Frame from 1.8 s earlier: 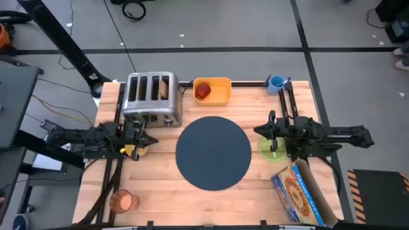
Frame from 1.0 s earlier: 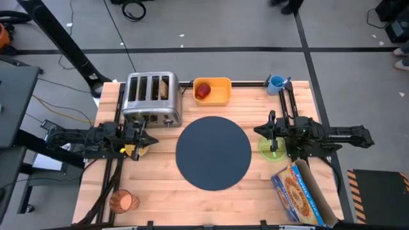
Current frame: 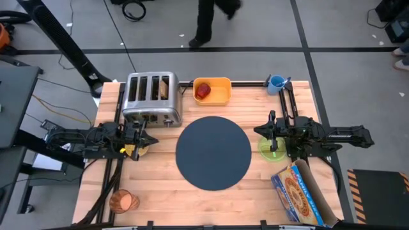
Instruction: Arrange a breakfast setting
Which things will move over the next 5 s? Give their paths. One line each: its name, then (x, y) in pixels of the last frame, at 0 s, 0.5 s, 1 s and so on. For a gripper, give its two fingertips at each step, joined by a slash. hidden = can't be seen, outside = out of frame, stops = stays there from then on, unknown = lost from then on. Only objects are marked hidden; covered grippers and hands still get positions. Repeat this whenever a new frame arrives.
yellow bowl of cereal: (137, 145) (137, 145) (137, 145) (137, 145) (137, 145) (137, 145) (137, 145) (136, 145) (136, 146) (146, 146) (171, 146)
robot's left gripper: (159, 141)/(159, 142) (159, 141)/(159, 142) (158, 141)/(158, 141) (159, 120)/(159, 120) (158, 136)/(158, 136) (151, 160)/(151, 160) (153, 146)/(155, 148) (148, 141)/(155, 143) (143, 147)/(150, 149) (149, 149)/(150, 149) (180, 159)/(180, 160)
robot's right gripper: (253, 129)/(253, 128) (253, 129)/(253, 128) (253, 129)/(253, 128) (253, 129)/(253, 128) (253, 128)/(253, 127) (259, 120)/(259, 119) (269, 108)/(269, 107) (259, 111)/(258, 110) (247, 118)/(246, 113) stops

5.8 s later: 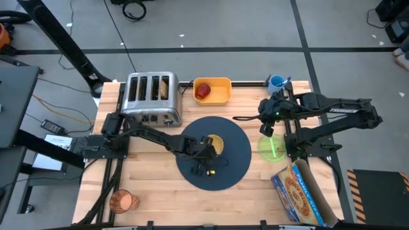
translucent green cup: (272, 148) (272, 148) (272, 148) (272, 148) (272, 148) (272, 148) (272, 148) (268, 147) (260, 147) (241, 153) (203, 169)
robot's left gripper: (211, 159)/(211, 160) (210, 156)/(210, 158) (213, 154)/(213, 155) (209, 154)/(208, 156) (206, 149)/(205, 155) (187, 147)/(187, 155) (183, 141)/(182, 149) (183, 140)/(182, 148) (182, 141)/(182, 149) (172, 141)/(171, 150) (167, 144)/(167, 152)
robot's right gripper: (257, 118)/(259, 113) (256, 121)/(258, 116) (254, 121)/(256, 116) (254, 121)/(256, 117) (253, 125)/(257, 121) (253, 146)/(258, 143) (259, 155)/(263, 152) (262, 155)/(265, 153) (260, 154)/(260, 154) (245, 166)/(245, 166) (212, 182)/(212, 182)

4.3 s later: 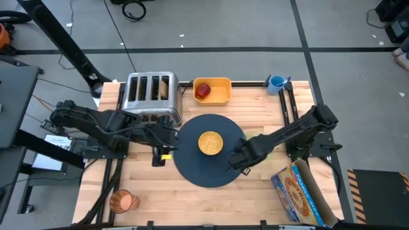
translucent green cup: (256, 146) (218, 162) (192, 170) (190, 166) stops
robot's left gripper: (179, 141)/(178, 149) (168, 143)/(167, 152) (166, 146)/(166, 154) (166, 146)/(165, 155) (166, 146)/(165, 154) (167, 146)/(166, 154) (168, 154)/(165, 163) (173, 152)/(170, 162) (186, 151)/(184, 160) (192, 156)/(191, 165) (193, 155)/(193, 165)
robot's right gripper: (251, 157)/(251, 156) (225, 182)/(225, 181) (204, 180)/(204, 180) (204, 174)/(203, 173) (204, 175)/(202, 173) (205, 176)/(202, 172) (215, 170)/(213, 165) (235, 158)/(237, 152) (263, 172)/(264, 167) (297, 191)/(298, 187) (309, 186)/(313, 185)

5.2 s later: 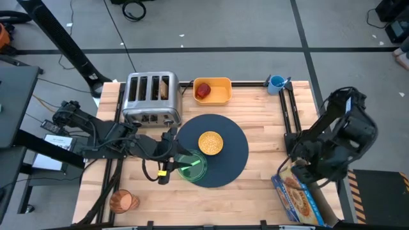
blue and orange cereal box: (302, 197) (301, 198) (286, 188) (271, 179) (267, 176) (266, 176) (264, 175) (262, 174) (261, 172) (260, 170) (256, 164)
robot's left gripper: (194, 155)/(193, 164) (194, 153)/(193, 162) (191, 146)/(190, 155) (191, 147)/(191, 156) (213, 158)/(213, 172) (236, 165)/(237, 178) (242, 166)/(243, 179) (244, 168)/(244, 180) (245, 171)/(245, 176) (245, 169)/(245, 169) (238, 160)/(238, 160)
robot's right gripper: (307, 184)/(311, 182) (295, 182)/(300, 180) (287, 178)/(287, 178) (260, 172)/(260, 171) (251, 168)/(251, 168) (256, 174)/(256, 174) (253, 173)/(253, 173) (249, 173)/(249, 173) (250, 177)/(249, 173) (258, 159)/(258, 151) (276, 136)/(276, 128)

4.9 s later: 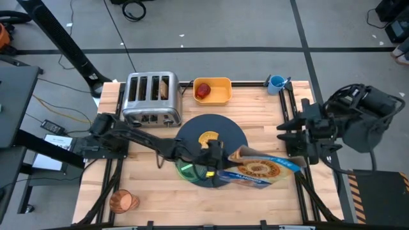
blue and orange cereal box: (259, 167) (243, 152) (222, 123) (207, 84) (203, 82) (200, 79) (200, 78) (214, 77) (217, 76) (221, 80) (231, 90)
robot's left gripper: (242, 163)/(242, 163) (221, 148)/(221, 148) (200, 120)/(200, 120) (186, 89)/(186, 89) (180, 89)/(180, 89) (177, 87)/(177, 87) (178, 88)/(178, 88) (193, 87)/(193, 87) (197, 86)/(197, 86) (200, 87)/(200, 92) (188, 110)/(188, 121)
robot's right gripper: (276, 136)/(276, 128) (284, 124)/(282, 110) (291, 101)/(291, 88) (261, 133)/(264, 119) (245, 133)/(247, 117) (247, 124)/(247, 103) (247, 113)/(247, 95) (250, 109)/(248, 90) (252, 104)/(250, 88) (255, 101)/(255, 90) (265, 112)/(264, 101)

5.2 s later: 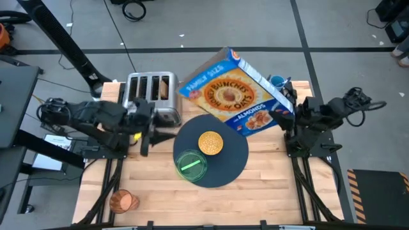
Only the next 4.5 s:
blue and orange cereal box: (235, 94) (244, 110) (261, 111) (263, 121) (263, 131) (256, 136) (250, 135) (246, 135) (243, 135) (239, 135)
robot's left gripper: (177, 126)/(177, 136) (168, 136)/(171, 143) (185, 133)/(189, 140) (200, 133)/(206, 138) (199, 142)/(205, 147) (196, 143)/(202, 148) (196, 145)/(202, 151) (195, 150)/(201, 155) (190, 146)/(196, 152) (185, 144)/(190, 150)
robot's right gripper: (270, 113)/(269, 103) (276, 118)/(274, 109) (291, 117)/(287, 109) (302, 118)/(296, 110) (288, 129)/(284, 121) (276, 135)/(274, 127) (271, 136)/(270, 126) (266, 136)/(265, 127) (265, 136)/(264, 126) (261, 135)/(259, 126)

